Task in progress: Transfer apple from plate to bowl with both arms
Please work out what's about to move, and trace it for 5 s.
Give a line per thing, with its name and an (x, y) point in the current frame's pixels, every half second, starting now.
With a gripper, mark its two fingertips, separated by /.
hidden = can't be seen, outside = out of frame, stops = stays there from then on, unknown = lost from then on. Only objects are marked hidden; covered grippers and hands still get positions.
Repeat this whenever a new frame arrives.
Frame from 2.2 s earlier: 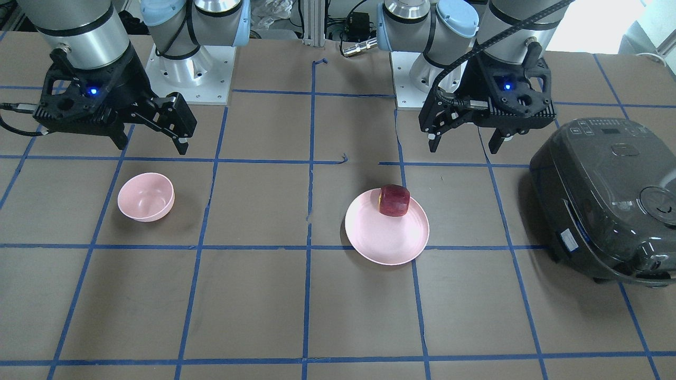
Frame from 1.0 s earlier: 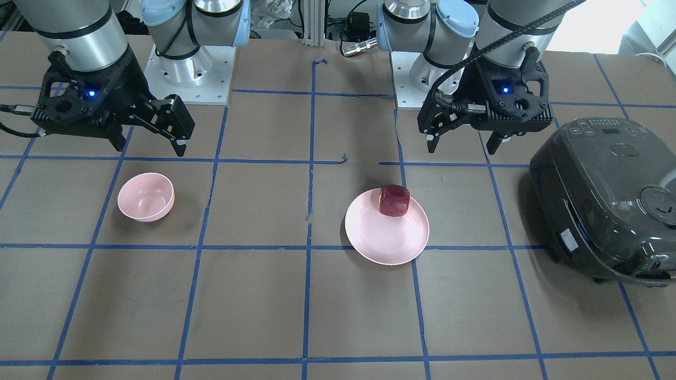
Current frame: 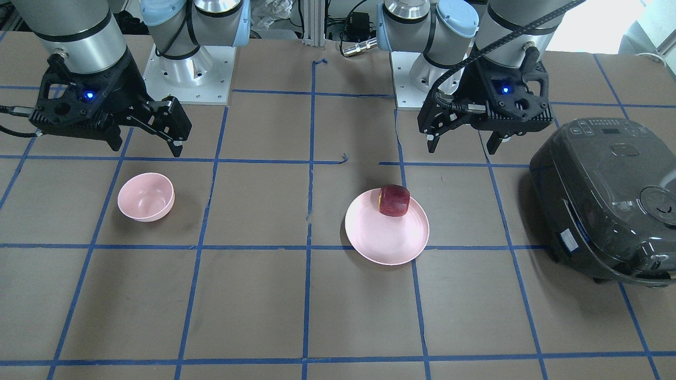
small pink bowl: (146, 196) (146, 196) (146, 196) (146, 196) (146, 196) (146, 196) (146, 196) (146, 196) (152, 194) (161, 192) (179, 192)
robot's left gripper: (487, 151)/(433, 150) (486, 150)/(432, 150) (485, 150)/(432, 149) (485, 150)/(431, 149) (463, 165)/(414, 166) (426, 191)/(384, 191) (416, 196)/(378, 195) (414, 206)/(378, 205) (411, 210)/(376, 209) (410, 208)/(382, 208) (417, 214)/(386, 214)
robot's right gripper: (177, 152)/(122, 147) (177, 154)/(123, 148) (178, 154)/(123, 149) (177, 153)/(122, 147) (169, 169)/(116, 165) (129, 187)/(82, 189) (132, 195)/(92, 200) (138, 202)/(100, 206) (138, 204)/(112, 207) (133, 197)/(131, 197) (160, 191)/(159, 191)

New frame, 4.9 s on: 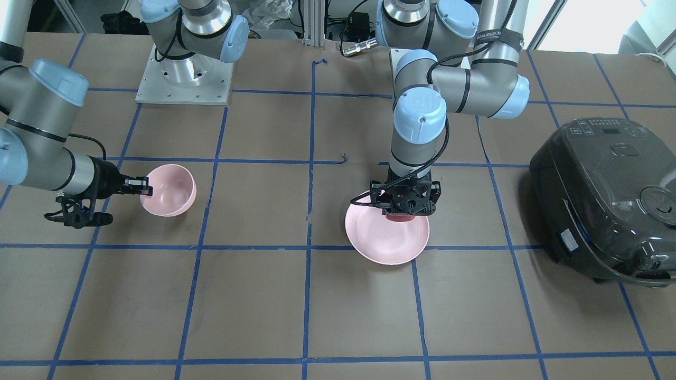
red apple: (400, 208) (407, 212) (385, 207) (359, 202) (332, 196) (300, 186) (275, 189) (253, 196) (248, 203) (249, 208) (250, 210)
small pink bowl: (168, 190) (221, 199) (234, 202) (243, 203) (250, 205) stops
robot's left gripper: (415, 213)/(385, 212) (423, 216)/(391, 216) (405, 218)/(372, 217) (374, 210)/(341, 209) (349, 199)/(316, 199) (316, 188)/(284, 188) (283, 195)/(251, 196) (262, 201)/(230, 203) (265, 206)/(235, 207) (268, 204)/(231, 205) (276, 200)/(233, 200)
robot's right gripper: (151, 191)/(150, 191) (201, 201)/(200, 201) (226, 203)/(224, 203) (232, 201)/(228, 201) (234, 203)/(203, 204) (194, 197)/(151, 196) (151, 186)/(103, 183) (124, 187)/(77, 181) (121, 187)/(74, 180) (119, 186)/(73, 179) (115, 182)/(67, 175)

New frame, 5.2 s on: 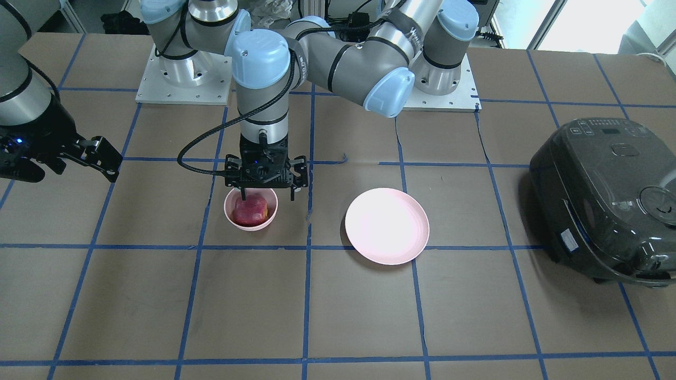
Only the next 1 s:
robot's left gripper: (292, 198)/(248, 199) (398, 180)/(349, 182) (489, 150)/(437, 154)
robot's right gripper: (115, 177)/(66, 170) (148, 161)/(96, 157) (173, 140)/(121, 137)

